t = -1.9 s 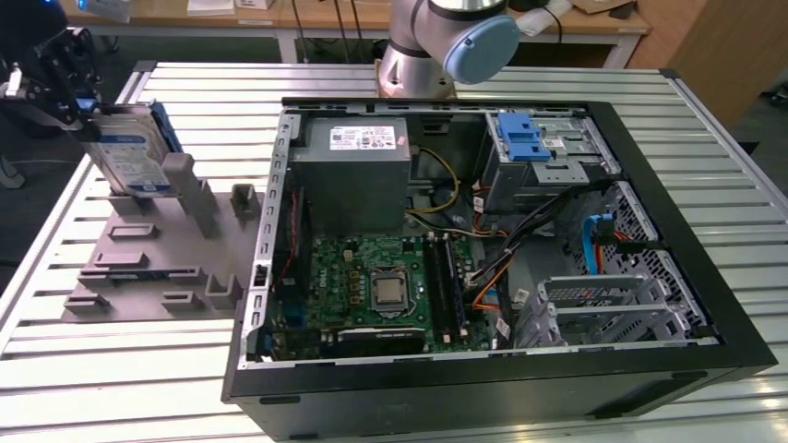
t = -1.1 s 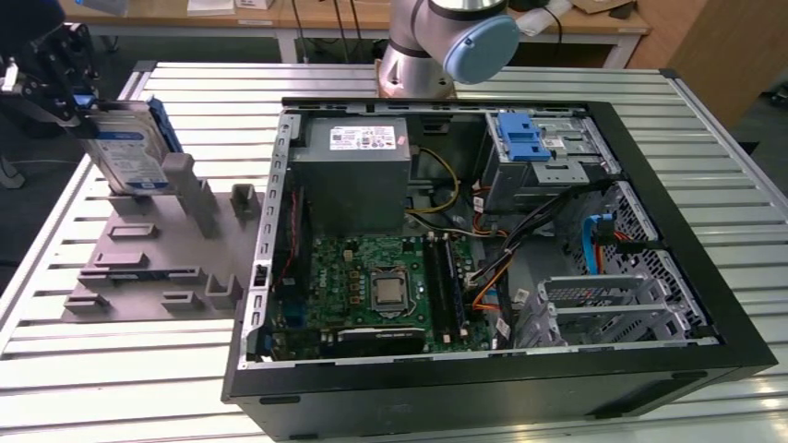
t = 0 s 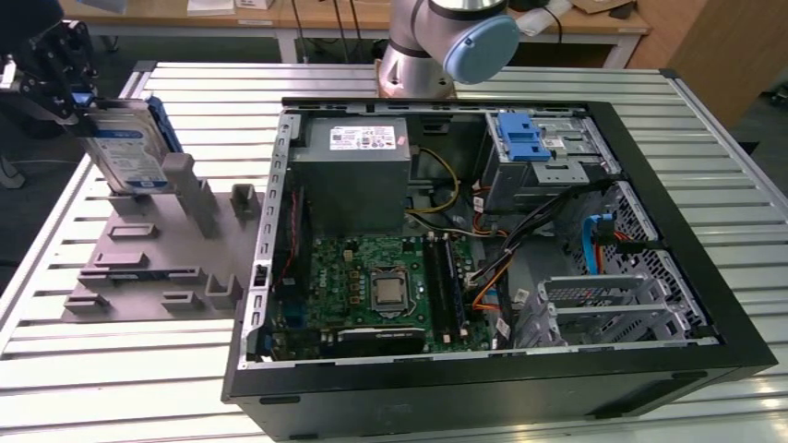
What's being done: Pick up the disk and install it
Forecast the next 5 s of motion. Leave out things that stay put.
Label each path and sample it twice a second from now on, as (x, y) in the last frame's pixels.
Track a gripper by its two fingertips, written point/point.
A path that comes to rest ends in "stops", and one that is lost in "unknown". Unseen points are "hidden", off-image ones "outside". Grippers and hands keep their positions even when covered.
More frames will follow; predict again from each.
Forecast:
gripper: (98, 122)/(88, 137) (97, 121)/(88, 136) (97, 120)/(87, 135) (96, 119)/(86, 134) (96, 119)/(86, 133) (95, 118)/(85, 133) (95, 118)/(85, 133) (94, 116)/(84, 130) (92, 112)/(81, 127) stops

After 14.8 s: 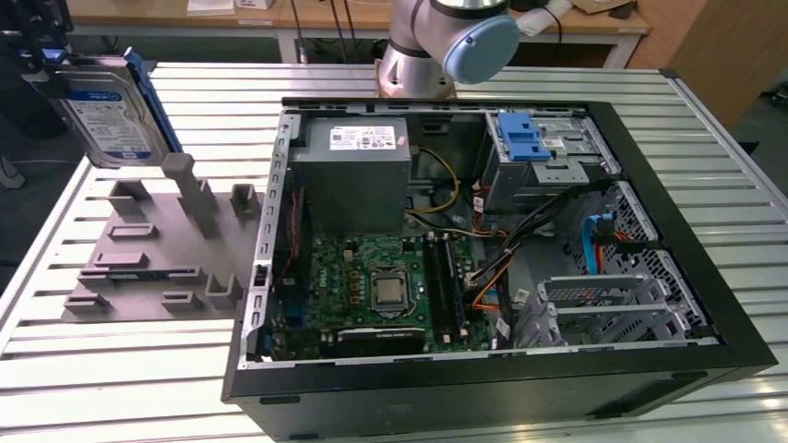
gripper: (74, 84)/(63, 99) (73, 83)/(62, 97) (72, 81)/(61, 96) (71, 80)/(60, 94) (70, 78)/(58, 92) (69, 76)/(57, 91) (68, 75)/(56, 89) (67, 73)/(55, 88) stops

